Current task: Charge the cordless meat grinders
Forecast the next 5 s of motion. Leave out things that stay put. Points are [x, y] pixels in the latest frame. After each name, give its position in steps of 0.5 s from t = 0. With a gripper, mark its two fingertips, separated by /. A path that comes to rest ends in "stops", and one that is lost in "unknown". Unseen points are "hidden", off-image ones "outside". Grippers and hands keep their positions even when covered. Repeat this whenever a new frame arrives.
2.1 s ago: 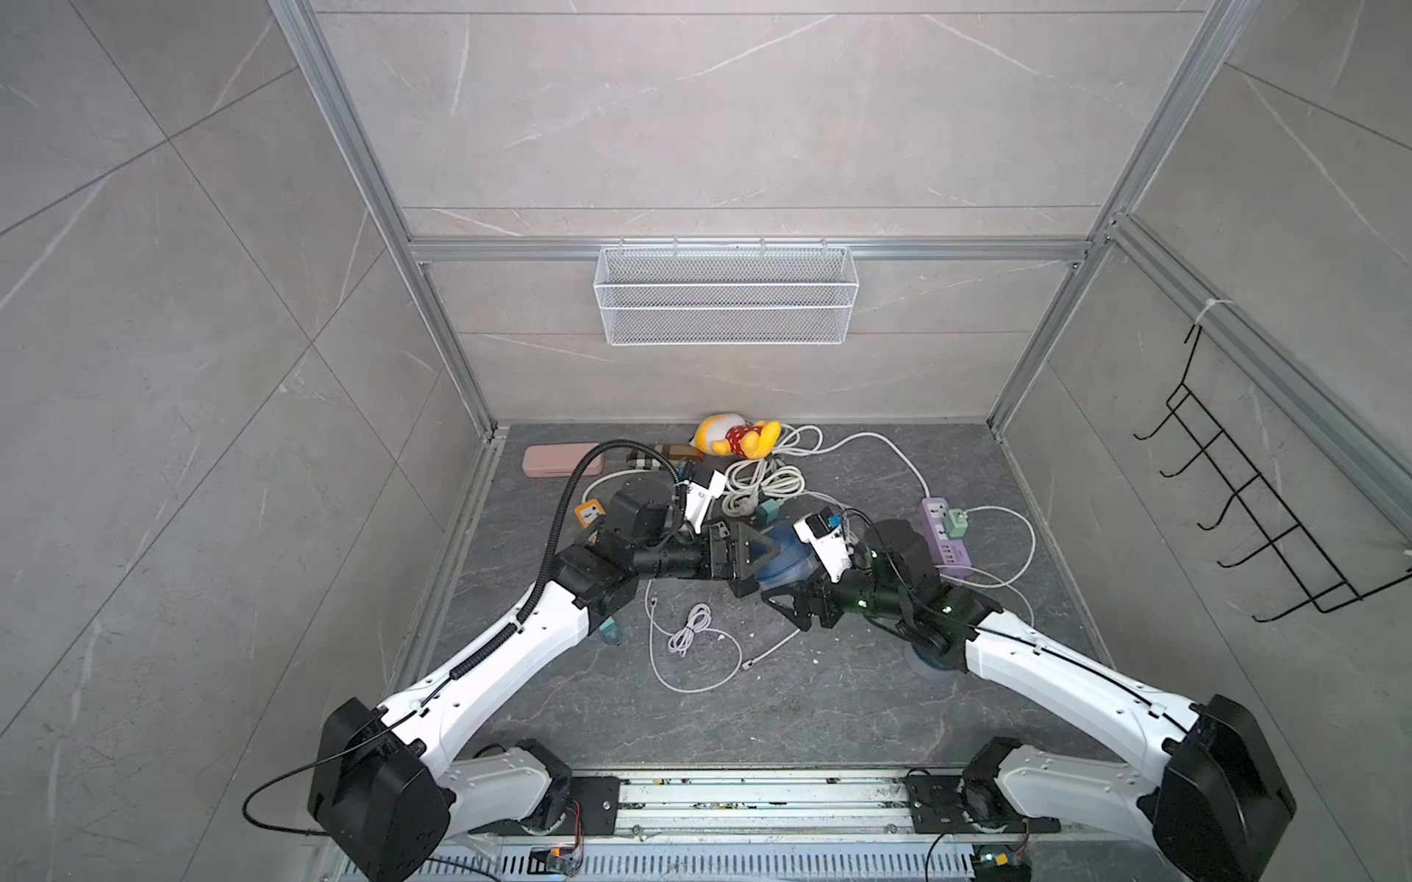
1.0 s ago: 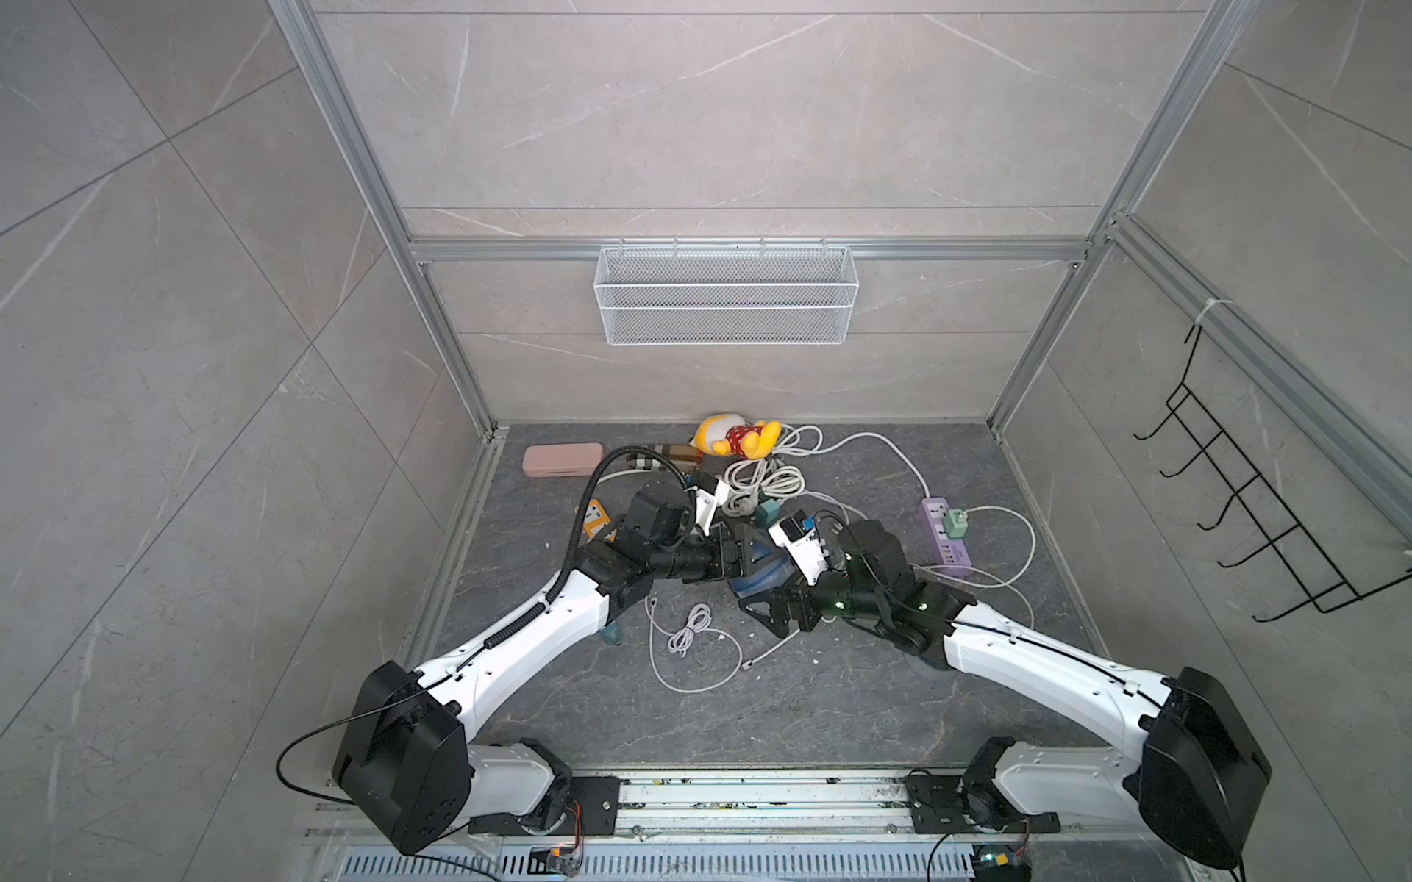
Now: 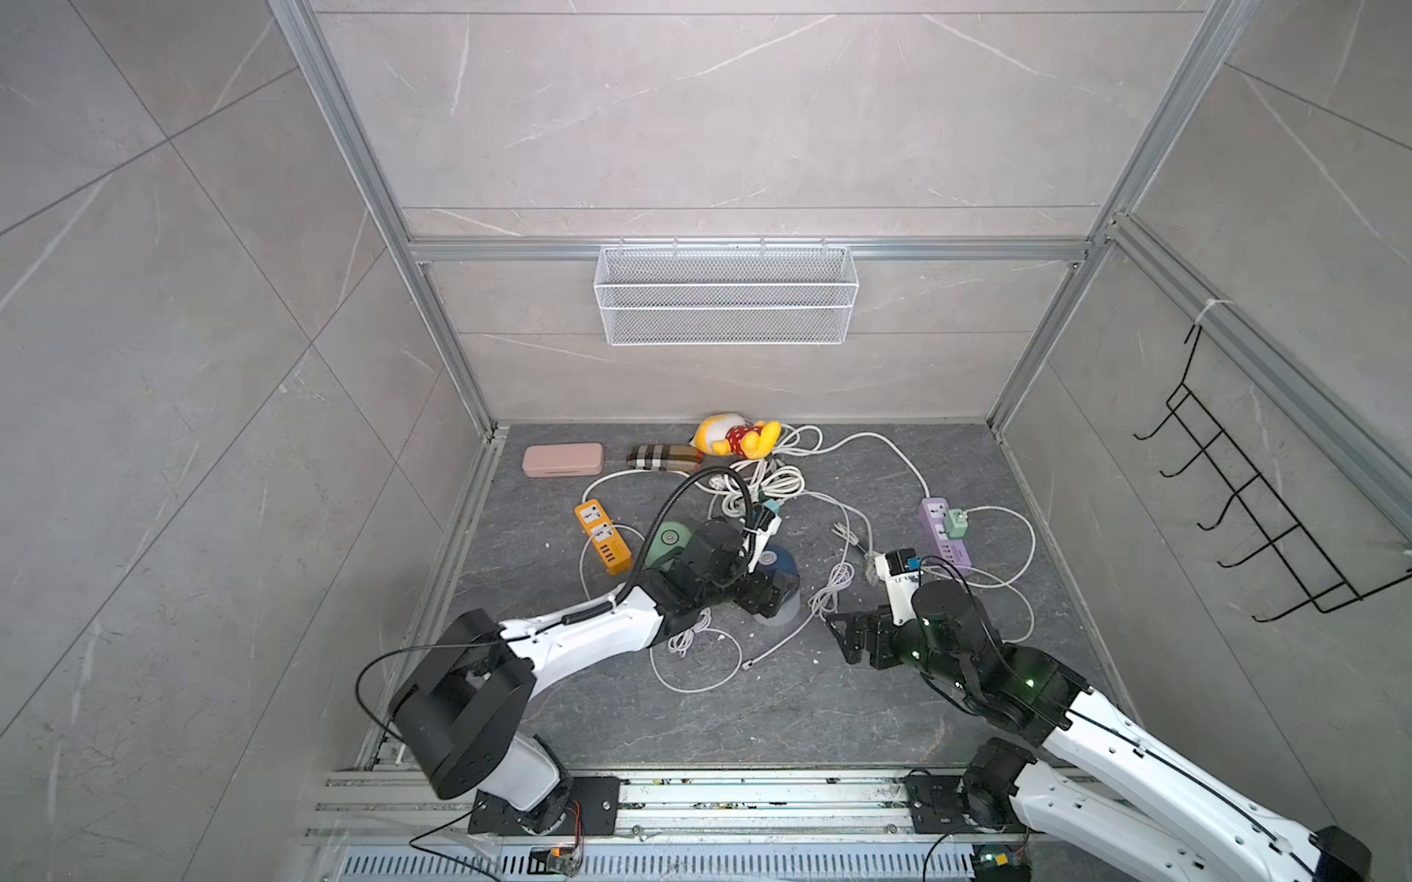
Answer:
robot's left gripper: [758, 557]/[797, 583] [782, 538]/[818, 569] [779, 529]/[821, 563] [747, 508]/[795, 534] [685, 611]/[727, 616] [673, 614]/[712, 612] [689, 615]/[726, 614] [716, 609]/[745, 614] [752, 605]/[767, 604] [766, 604]/[780, 603] [772, 606]/[784, 605]
robot's right gripper: [827, 619]/[876, 610] [872, 624]/[922, 623] [869, 628]/[922, 628] [872, 631]/[900, 631] [785, 661]/[809, 663] [758, 649]/[781, 657] [770, 645]/[780, 650] [797, 623]/[799, 624] [813, 596]/[814, 597] [804, 586]/[804, 588] [800, 583]/[801, 584]

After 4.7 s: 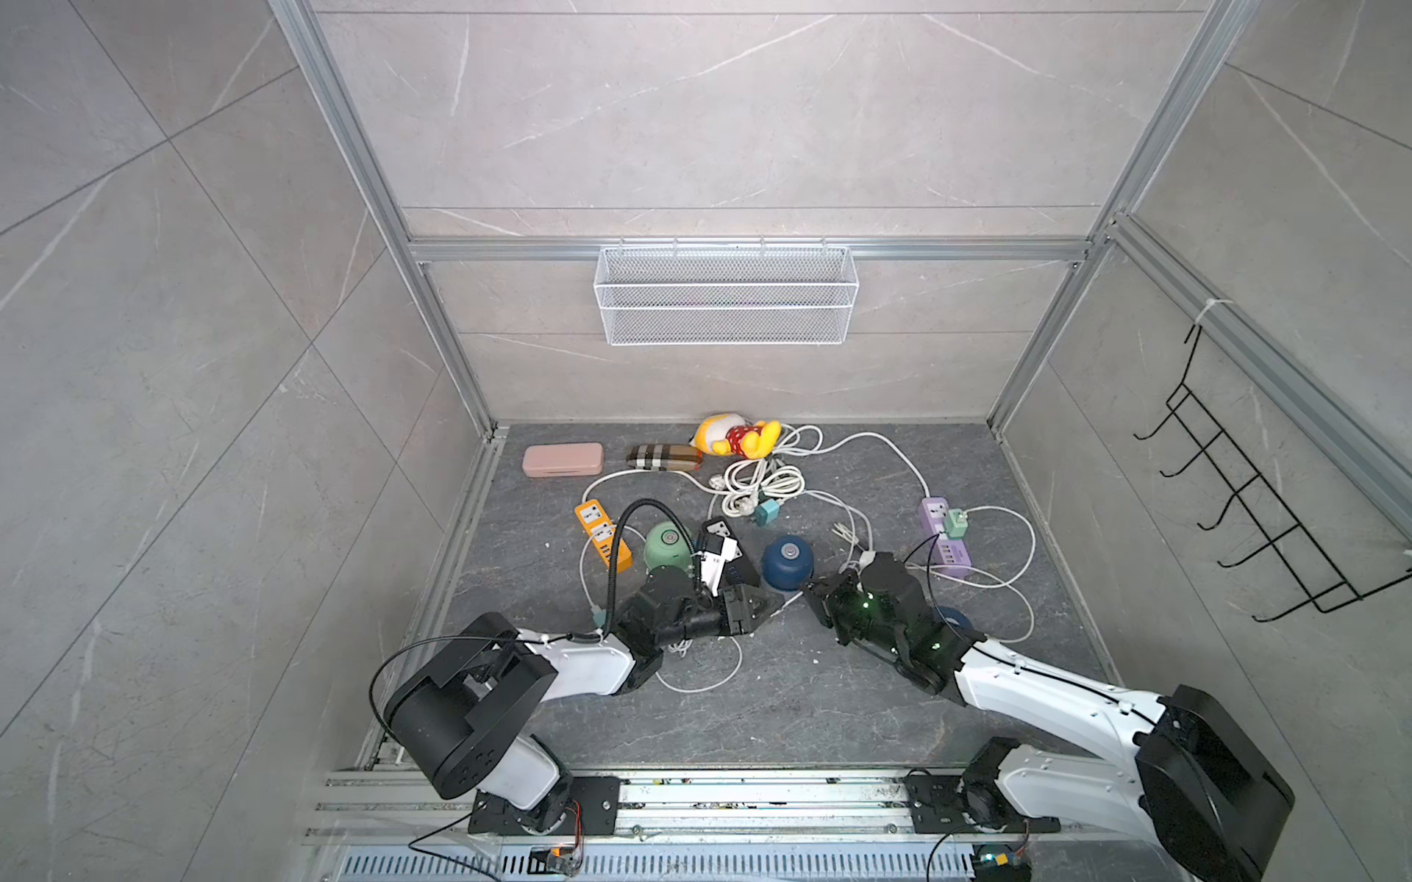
bundled white charging cable: [832, 573] [832, 573] [832, 573] [832, 573] [832, 576] [823, 604] [819, 608] [819, 603] [815, 602] [812, 602] [807, 614]
robot's left gripper: [771, 603]/[784, 602] [772, 607]/[783, 606] [772, 608]/[783, 606] [776, 610]/[780, 609] [786, 607]/[787, 606] [765, 617]/[767, 617] [757, 630]/[759, 630] [751, 628]/[753, 628] [748, 638]/[750, 638] stops
robot's right gripper: [801, 584]/[801, 586] [800, 582]/[801, 584] [800, 580]/[801, 581] [800, 579]/[801, 581] [805, 575]/[826, 605] [829, 573]/[885, 583] [838, 569]/[894, 561] [775, 642]/[799, 611] [764, 653]/[776, 631] [759, 642]/[768, 624] [759, 641]/[763, 633]

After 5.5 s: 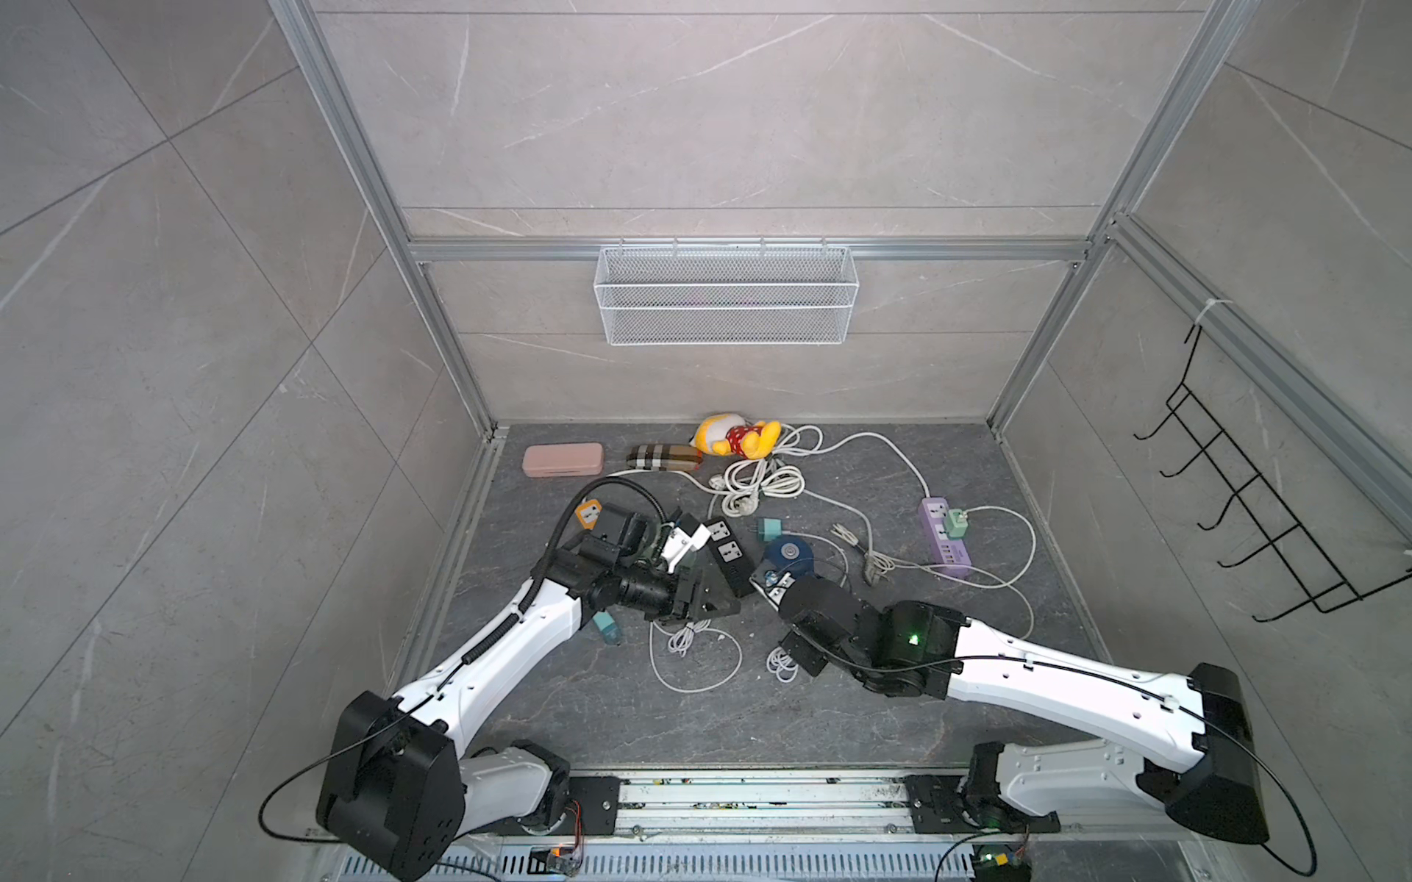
blue cordless meat grinder: [788, 564] [788, 564] [788, 564] [787, 564] [781, 564] [775, 562] [769, 563] [765, 564] [756, 561] stops
bundled white charging cable: [799, 635] [826, 614] [836, 613] [836, 618] [838, 621] [839, 625] [841, 629] [843, 631] [825, 633] [796, 638] [790, 642]
robot's left gripper: [717, 614]/[739, 611] [707, 572]/[737, 571] [744, 593]/[779, 611] [747, 592]/[786, 614] [756, 568]/[797, 594] [758, 561]/[799, 587] [758, 559]/[796, 583] [748, 565]/[786, 591] [727, 536]/[767, 571] [715, 544]/[750, 583] [714, 540]/[749, 580]
robot's right gripper: [788, 612]/[790, 609] [899, 515]/[902, 514] [833, 530]/[836, 529] [809, 545]/[811, 544] [801, 544]/[803, 544] [799, 566]/[801, 566] [797, 574]/[799, 573] [808, 563]/[810, 562] [793, 582]/[795, 581] [778, 589]/[780, 587] [774, 596]/[776, 594]

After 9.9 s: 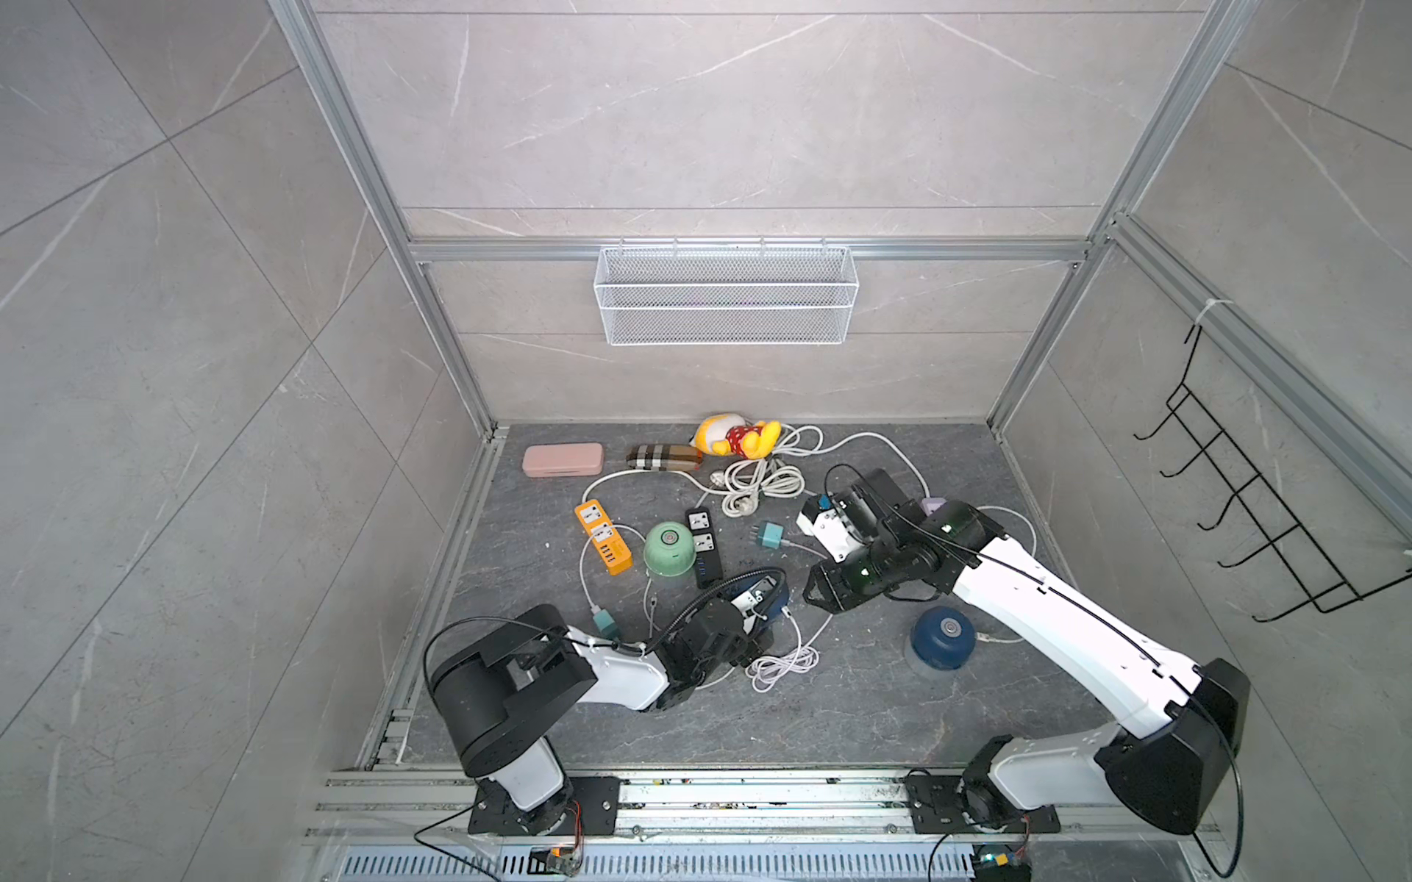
blue cordless meat grinder: [763, 595] [777, 587] [827, 598] stops
bundled white charging cable: [792, 646] [792, 646] [827, 664] stops
robot's left gripper: [734, 585]/[768, 621] [757, 579]/[794, 608] [812, 585]/[851, 618] [774, 603]/[817, 638] [744, 583]/[793, 608] [664, 552]/[718, 548] [644, 576]/[697, 567] [637, 578]/[689, 568] [641, 580]/[693, 570] [644, 580]/[695, 570] [663, 551]/[707, 534]
robot's right gripper: [806, 598]/[823, 590] [821, 594]/[838, 589] [837, 578]/[856, 574] [832, 575]/[857, 571] [817, 551]/[840, 548] [779, 521]/[804, 517] [767, 551]/[790, 541] [765, 536]/[788, 525] [766, 527]/[788, 516] [766, 527]/[782, 519] [765, 517]/[782, 506]

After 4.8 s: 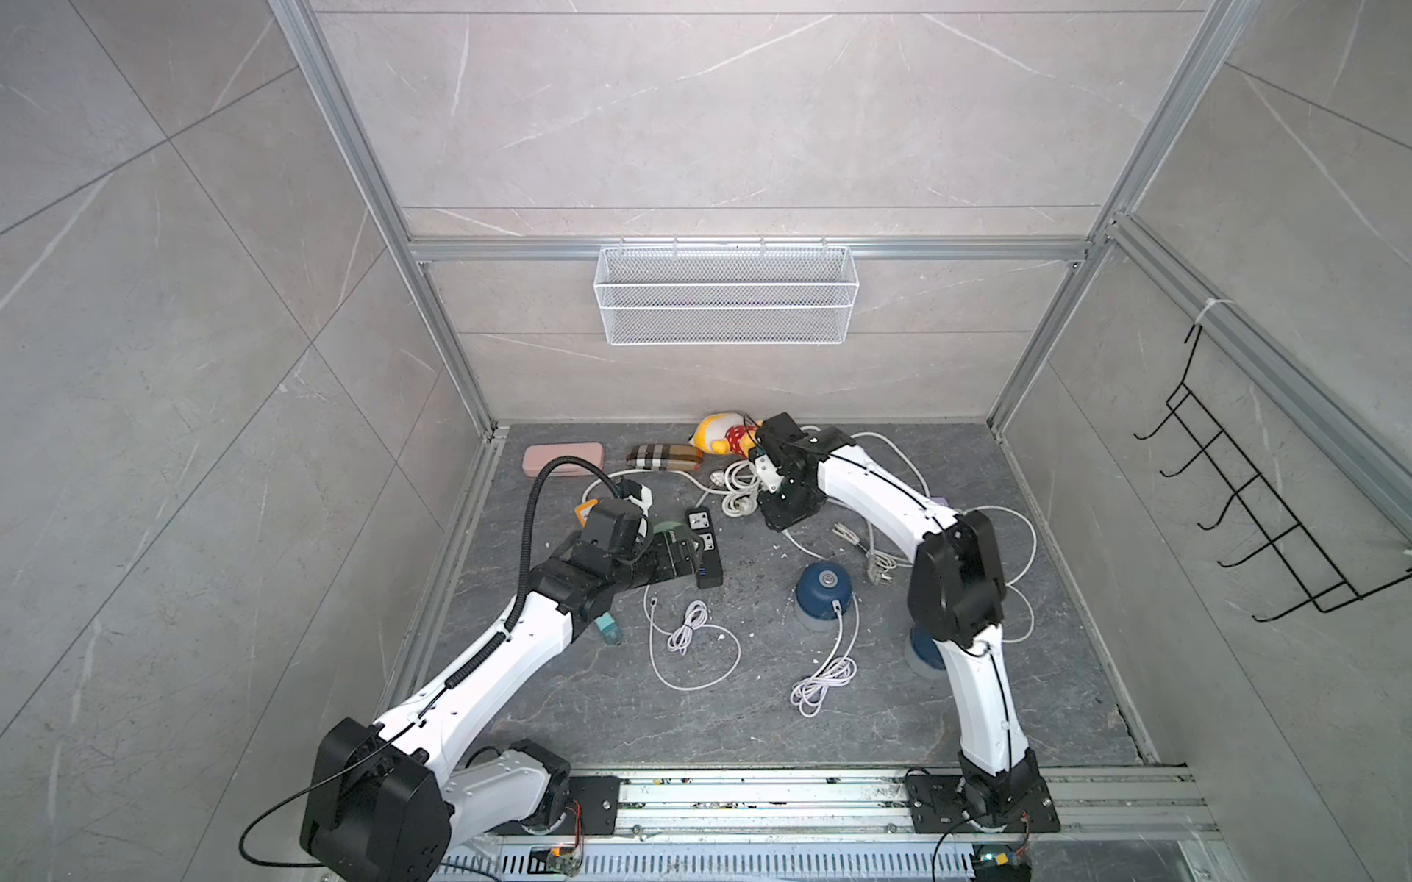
bundled white charging cable: [827, 664] [827, 661] [827, 661] [827, 661] [827, 660] [827, 657] [822, 618] [800, 602] [792, 596] stops
teal charger plug: [772, 523] [748, 542] [739, 553] [740, 547] [741, 541] [742, 531] [753, 452] [745, 437] stops
robot's left gripper: [656, 558]/[703, 545] [688, 545]/[721, 522] [706, 564]/[730, 542] [720, 556]/[734, 542] [729, 557]/[738, 548] [734, 528]/[741, 521] [746, 451]/[748, 444] [739, 441]/[738, 435] stops
robot's right gripper: [771, 525]/[788, 516] [747, 550]/[761, 535] [732, 560]/[746, 545] [729, 564]/[742, 548] [729, 566]/[742, 551] [741, 531]/[765, 515] [776, 482]/[805, 474] [759, 443]/[777, 440] [747, 433]/[759, 434] [740, 428]/[746, 431] [734, 429]/[740, 433]

